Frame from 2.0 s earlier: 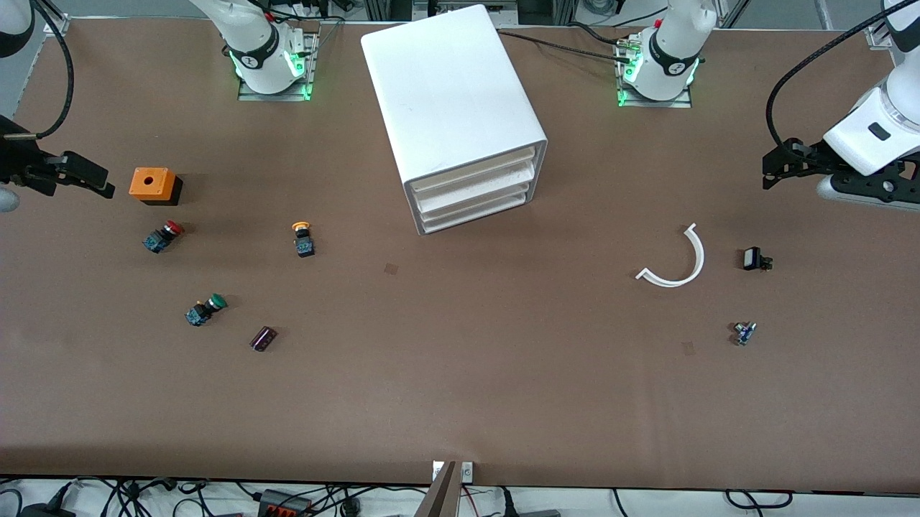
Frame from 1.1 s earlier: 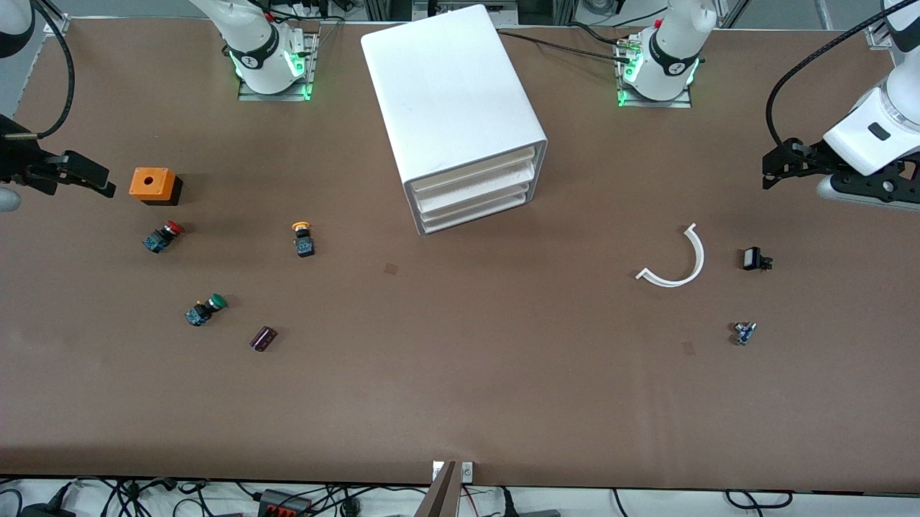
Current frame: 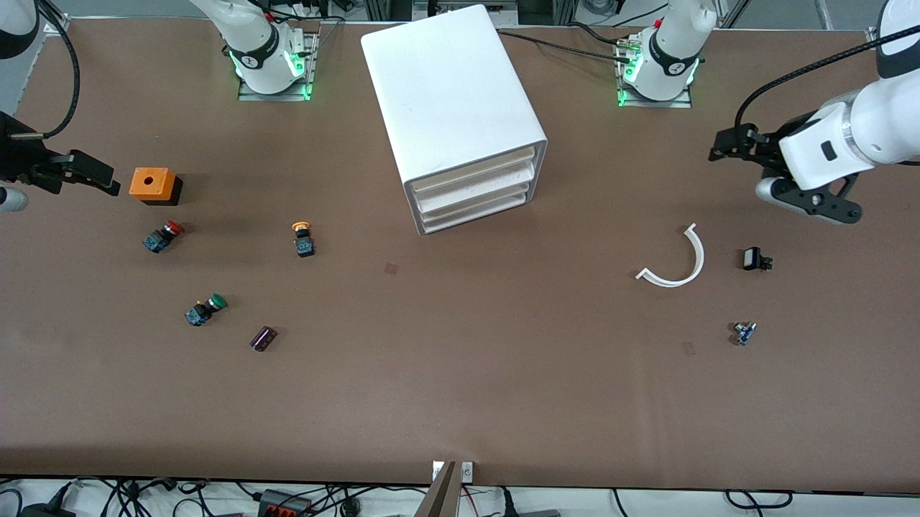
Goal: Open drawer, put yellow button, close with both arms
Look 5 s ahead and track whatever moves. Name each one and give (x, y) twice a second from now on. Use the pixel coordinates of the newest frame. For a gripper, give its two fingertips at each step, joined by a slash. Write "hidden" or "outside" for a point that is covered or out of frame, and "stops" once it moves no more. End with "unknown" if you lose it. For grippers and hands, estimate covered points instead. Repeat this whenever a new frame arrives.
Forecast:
white cabinet drawer: (460, 126) (460, 126) (460, 126) (460, 126) (460, 126) (460, 126) (463, 133) (467, 146) (479, 182) (488, 207) (489, 208)
robot's left gripper: (710, 155)/(758, 172) (651, 135)/(686, 157) (561, 179)/(580, 203) (527, 170)/(533, 195) (519, 166)/(520, 180) (505, 157)/(505, 169) (501, 153)/(501, 160) (508, 167)/(508, 170) (521, 203)/(521, 206) (536, 233)/(537, 240) (554, 235)/(556, 258)
robot's right gripper: (61, 189)/(115, 191) (77, 194)/(130, 194) (110, 207)/(160, 205) (166, 225)/(211, 221) (230, 237)/(273, 228) (253, 240)/(293, 230) (280, 239)/(318, 231) (280, 240)/(317, 232) (283, 241)/(319, 234) (293, 239)/(312, 235) (290, 240)/(306, 237)

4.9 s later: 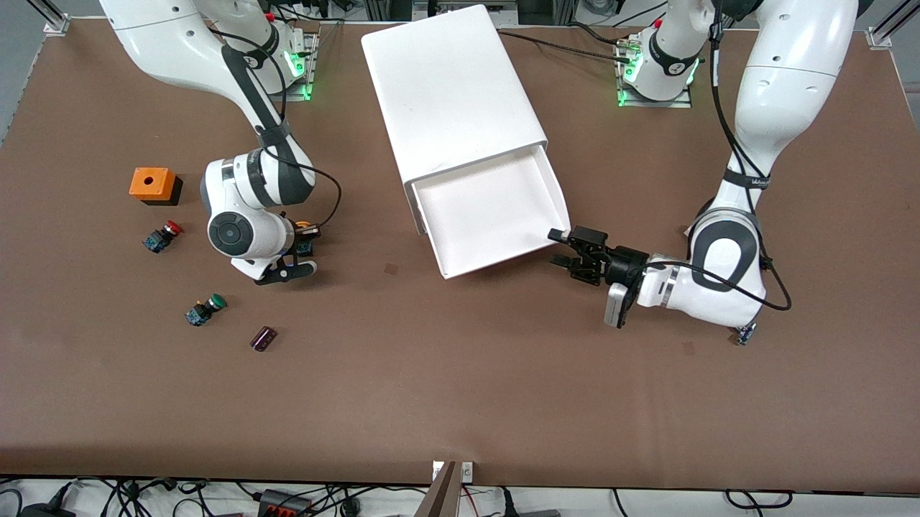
yellow push button: (302, 238) (283, 248) (297, 247) (358, 236) (419, 226) (465, 218) (487, 214) stops
robot's left gripper: (547, 234)/(548, 256) (579, 236)/(590, 262) (622, 247)/(649, 276) (682, 260)/(721, 292) (706, 287)/(760, 296) (710, 297)/(759, 299) (704, 293)/(752, 295) (704, 293)/(751, 294) (703, 292)/(750, 294) (699, 292)/(747, 294) (659, 297)/(707, 293)
robot's right gripper: (292, 239)/(308, 236) (270, 249)/(289, 247) (290, 243)/(309, 245) (359, 213)/(376, 223) (421, 210)/(434, 226) (469, 206)/(480, 222) (488, 203)/(495, 220) (488, 207)/(494, 224) (489, 205)/(496, 226) (480, 200)/(493, 241) (437, 220)/(450, 263)

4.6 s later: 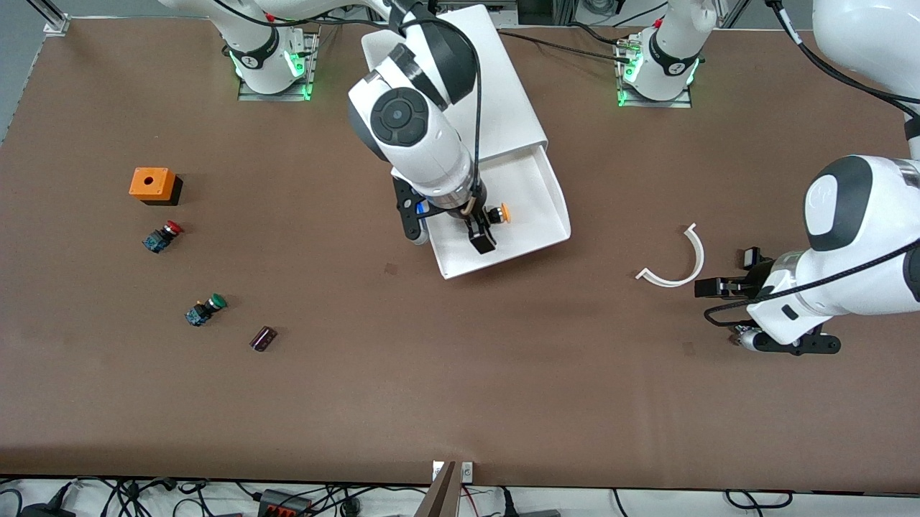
yellow push button: (487, 218) (487, 218) (487, 218) (487, 217) (481, 202) (475, 186) (469, 170) hidden hidden hidden hidden
white cabinet drawer: (489, 208) (489, 208) (489, 208) (488, 207) (483, 192) (478, 176) (472, 159) (464, 139) (460, 126) stops
robot's left gripper: (696, 292)/(743, 293) (643, 298)/(691, 293) (567, 302)/(612, 295) (517, 294)/(560, 285) (492, 278)/(533, 264) (483, 255)/(524, 243) (470, 219)/(511, 209) (464, 197)/(506, 189) (461, 189)/(502, 182) (463, 191)/(504, 183) (525, 238)/(571, 231)
robot's right gripper: (478, 202)/(490, 244) (419, 217)/(436, 259) (339, 229)/(371, 265) (253, 264)/(292, 292) (187, 272)/(230, 294) (96, 262)/(145, 277) (17, 224)/(72, 233) (29, 209)/(85, 216) (50, 186)/(105, 191) stops

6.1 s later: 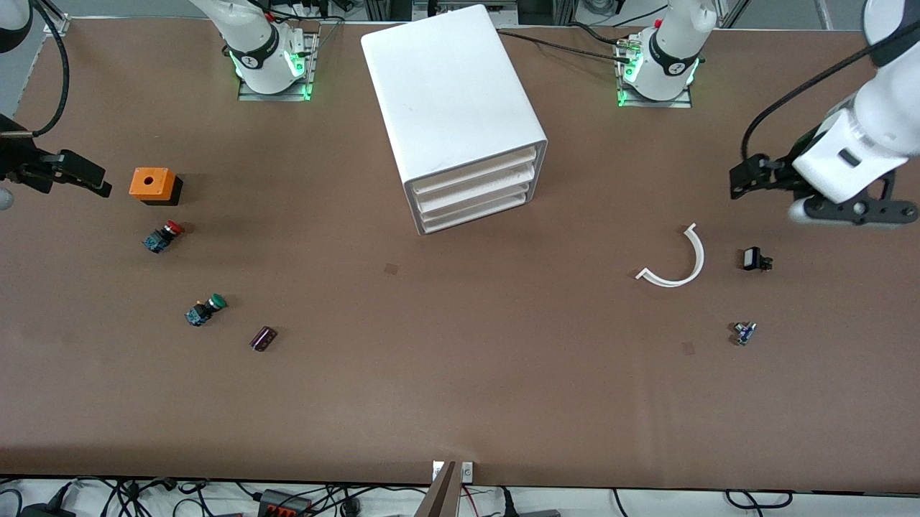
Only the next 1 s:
robot's left gripper: (731, 196)/(788, 199) (749, 174)/(807, 176) (749, 178)/(806, 181)

